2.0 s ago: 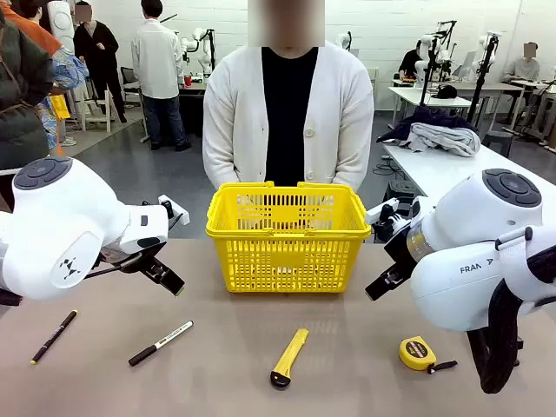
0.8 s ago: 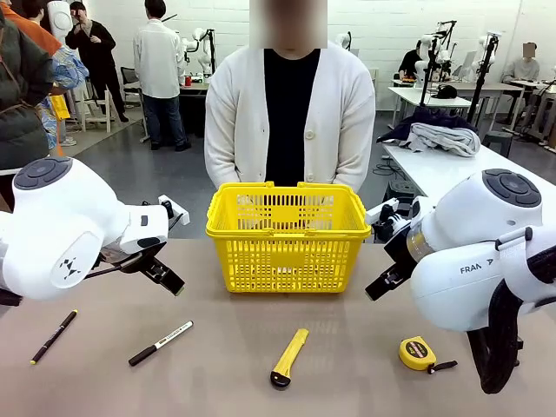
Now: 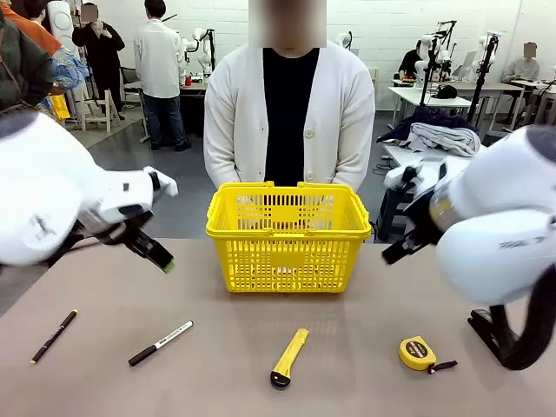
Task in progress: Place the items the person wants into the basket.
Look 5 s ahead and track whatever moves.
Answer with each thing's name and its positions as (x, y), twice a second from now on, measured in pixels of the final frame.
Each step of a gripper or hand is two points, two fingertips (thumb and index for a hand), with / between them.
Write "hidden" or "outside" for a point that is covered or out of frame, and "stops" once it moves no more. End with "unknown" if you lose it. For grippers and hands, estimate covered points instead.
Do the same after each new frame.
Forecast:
person's hand: outside outside outside outside outside outside outside (217, 223)/(209, 230) (170, 235)/(145, 248) (120, 261)/(80, 286) (125, 260)/(85, 287)
robot's left gripper: (168, 266)/(140, 248) (136, 189)/(107, 170) (132, 175)/(102, 155) (123, 171)/(105, 159) (18, 160)/(16, 156) outside outside stops
robot's right gripper: (417, 239)/(384, 258) (502, 191)/(458, 214) (508, 183)/(463, 206) (509, 193)/(476, 213) outside outside outside outside stops

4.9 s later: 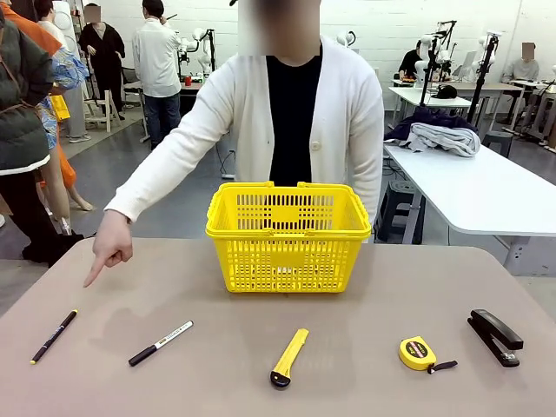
robot's left gripper: outside outside (17, 297)/(8, 270) (45, 286)/(29, 260) (66, 305)/(48, 280) (66, 305)/(49, 280) (69, 310)/(48, 288) (78, 316)/(50, 297) (83, 323)/(55, 306) (84, 325)/(54, 310) (78, 328)/(47, 315)

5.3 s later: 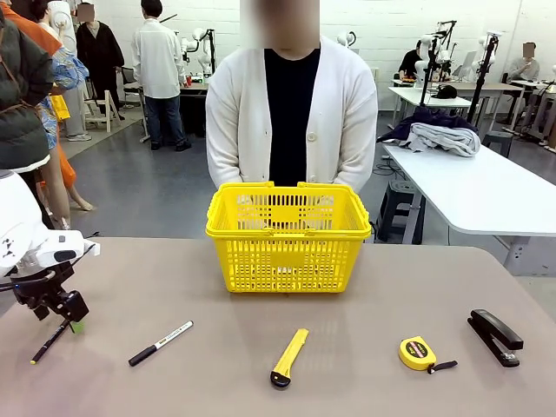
black pen with yellow ends: (54, 337) (53, 337) (50, 330) (53, 293) (73, 212) (74, 198) (81, 193) (167, 185) (239, 185) (260, 205) (264, 231)
robot's left gripper: (71, 330)/(56, 324) (67, 327)/(61, 324) (66, 325)/(62, 324) (72, 288)/(69, 286) (95, 198)/(93, 196) (93, 198)/(90, 196) (96, 196)/(93, 194) (191, 177)/(191, 174) (260, 188)/(260, 186) (278, 209)/(278, 207) (280, 229)/(280, 227)

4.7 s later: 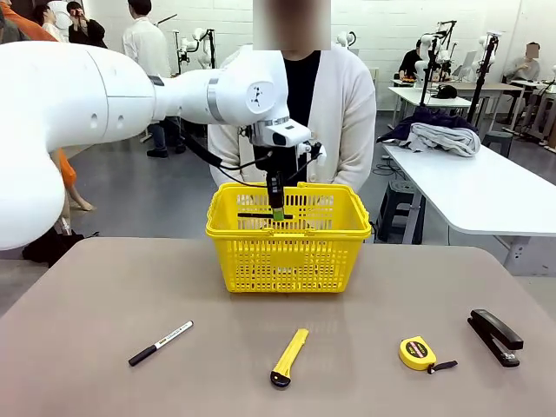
black pen with yellow ends: (265, 215) (264, 242) (265, 259) (266, 268) stops
robot's left gripper: (280, 220)/(280, 218) (280, 238)/(280, 236) (279, 257)/(280, 244) (280, 256)/(281, 237) (280, 256)/(282, 237) (270, 235)/(272, 215) (186, 187)/(187, 165) (123, 213)/(125, 188) (123, 216)/(125, 191) (115, 197)/(117, 174) outside

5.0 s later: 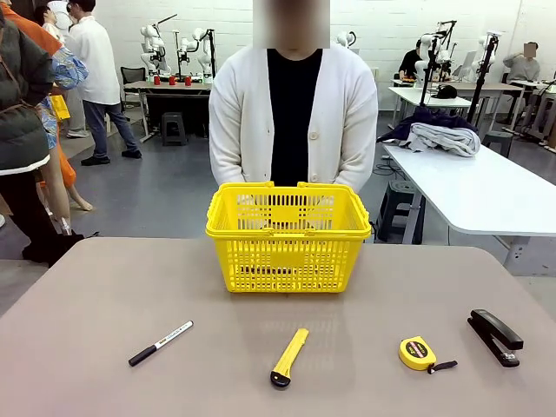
person's hand: outside outside outside (184, 263)/(169, 291) (179, 278)/(164, 315) (181, 274)/(165, 311) (183, 270)/(166, 306) stops
robot's left gripper: outside outside outside outside outside outside outside (23, 220)/(38, 195) (117, 283)/(117, 250) (128, 321)/(120, 287) (130, 325)/(122, 293)

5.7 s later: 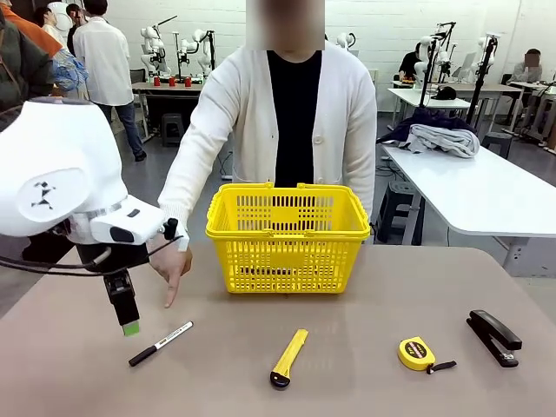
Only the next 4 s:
white marker with black cap: (161, 344) (161, 344) (161, 344) (161, 344) (161, 344) (161, 344) (163, 346) (163, 341) (154, 320)
person's hand: (182, 274)/(167, 308) (184, 268)/(168, 300) (188, 248)/(169, 273) outside outside outside outside outside outside
robot's left gripper: (132, 332)/(124, 299) (164, 347)/(148, 312) (167, 360)/(149, 327) (165, 361)/(148, 330) (166, 366)/(149, 336) (165, 361)/(155, 345) (164, 359)/(159, 350) (164, 357)/(161, 352) (149, 325)/(146, 320)

